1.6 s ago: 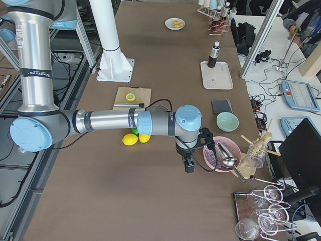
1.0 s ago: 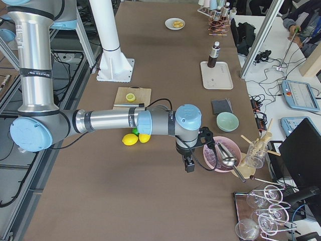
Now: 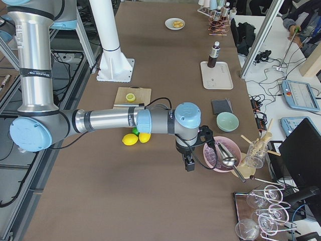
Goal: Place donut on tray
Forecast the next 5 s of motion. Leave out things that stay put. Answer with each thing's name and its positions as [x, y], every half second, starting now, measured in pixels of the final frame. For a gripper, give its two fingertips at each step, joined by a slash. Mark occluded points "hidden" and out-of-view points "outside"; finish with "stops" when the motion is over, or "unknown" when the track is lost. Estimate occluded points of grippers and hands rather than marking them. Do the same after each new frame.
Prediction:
robot's left gripper: outside outside outside outside [178, 6]/[177, 9] [178, 13]/[177, 17] [178, 16]/[177, 20] [177, 19]/[176, 22] [177, 20]/[176, 22] [176, 22]/[176, 23] [177, 24]/[177, 24]
robot's right gripper: [182, 150]/[188, 168] [182, 149]/[188, 167] [180, 148]/[187, 166] [176, 144]/[183, 161] [181, 128]/[186, 144] [183, 121]/[186, 136] stops

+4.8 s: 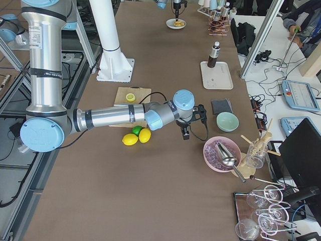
yellow glazed donut: [179, 24] [183, 27] [186, 31] hidden hidden [187, 55] [189, 54] [189, 54] [190, 54] [191, 53] [197, 65]
round white plate: [176, 24] [180, 27] [183, 30] hidden hidden [183, 55] [184, 54] [184, 54] [185, 54] [185, 54] [191, 65]
robot's left gripper: [176, 23]/[176, 23] [179, 24]/[179, 24] [182, 24]/[182, 24] [181, 38]/[181, 38] [178, 49]/[178, 49] [177, 49]/[178, 50] [178, 48]/[178, 48] [178, 48]/[178, 48] [178, 48]/[178, 48] [178, 48]/[179, 48] [179, 44]/[183, 46]
robot's right gripper: [182, 121]/[185, 136] [188, 114]/[190, 129] [197, 93]/[197, 107] [196, 72]/[195, 85] [189, 56]/[187, 67] [183, 53]/[181, 63] [183, 57]/[181, 65] [183, 60]/[182, 64] [182, 61]/[182, 61] [182, 62]/[182, 62] [187, 72]/[187, 73]

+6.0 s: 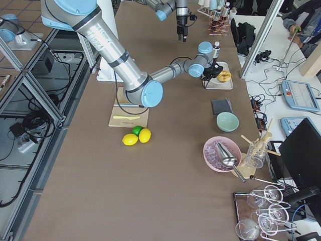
robot's left gripper: [179, 42]/[183, 44] [180, 42]/[184, 44] [180, 42]/[184, 43] [182, 38]/[187, 40] [185, 29]/[187, 32] [191, 14]/[189, 18] [193, 3]/[190, 8] outside outside outside outside
robot's right gripper: [209, 81]/[208, 81] [208, 81]/[208, 81] [209, 80]/[208, 81] [215, 73]/[208, 80] [214, 85]/[210, 96] [212, 108]/[212, 122] [194, 124]/[195, 139] [190, 134]/[192, 150] [192, 135]/[196, 152] [193, 133]/[197, 149] [193, 132]/[197, 148]

